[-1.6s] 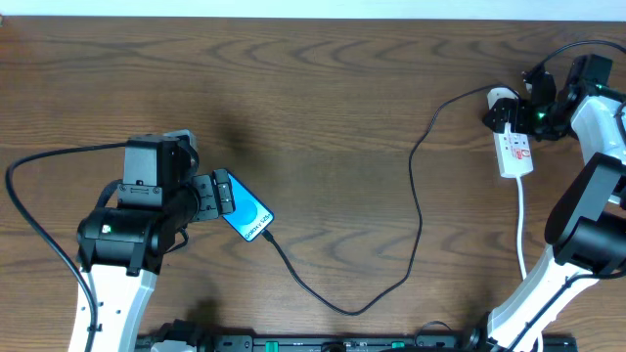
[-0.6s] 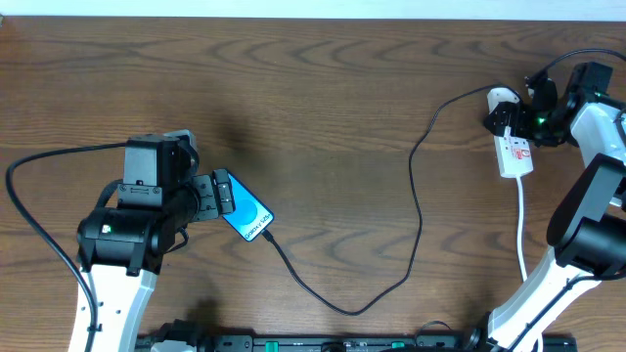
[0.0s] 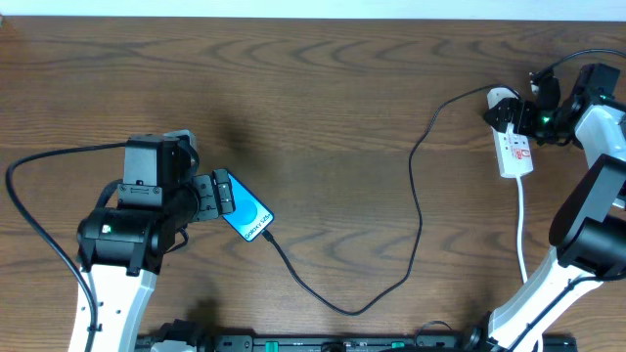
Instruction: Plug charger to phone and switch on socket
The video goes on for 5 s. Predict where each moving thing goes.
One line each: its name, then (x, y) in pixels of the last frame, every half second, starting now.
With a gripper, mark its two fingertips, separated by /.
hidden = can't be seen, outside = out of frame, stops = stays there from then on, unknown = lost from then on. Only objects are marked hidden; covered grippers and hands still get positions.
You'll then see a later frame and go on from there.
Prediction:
robot's left gripper: (180, 189)/(230, 183) (180, 189)/(230, 183) (180, 189)/(230, 183) (180, 189)/(230, 182) (180, 189)/(230, 183) (180, 189)/(230, 183) (180, 189)/(230, 183) (180, 189)/(230, 183) (181, 200)/(229, 194) (178, 227)/(226, 222) (152, 212)/(204, 205)
robot's right gripper: (482, 116)/(516, 124) (481, 120)/(514, 130) (473, 122)/(503, 133) (521, 97)/(566, 115) (541, 100)/(591, 124) stops

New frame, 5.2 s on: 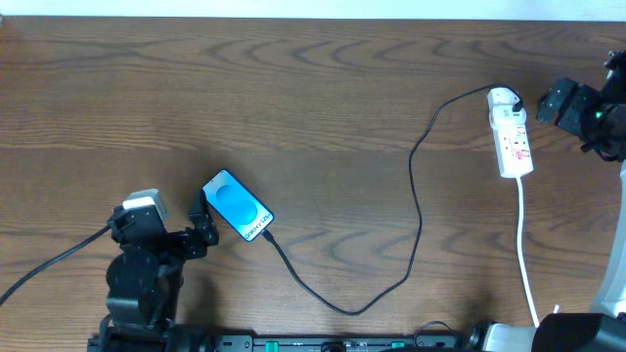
robot's left gripper: (150, 199)/(202, 191) (152, 183)/(202, 177) (139, 185)/(189, 177) (145, 195)/(193, 187) (158, 202)/(206, 197) (155, 203)/(203, 197) (152, 203)/(201, 198) (158, 200)/(209, 200) stops

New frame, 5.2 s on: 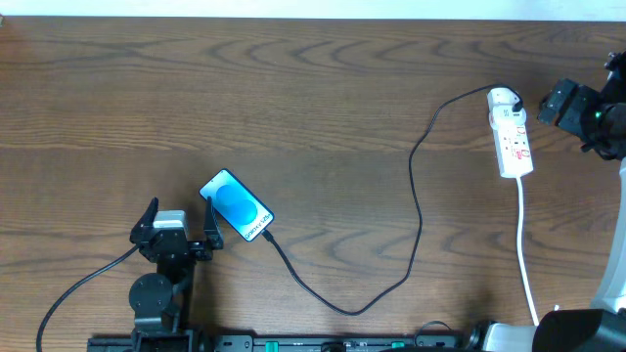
robot's right gripper: (544, 102)/(595, 127) (513, 93)/(562, 114) (469, 153)/(515, 163) (464, 184)/(511, 193) (468, 192)/(514, 204) (473, 196)/(526, 205) (463, 198)/(520, 201) stops

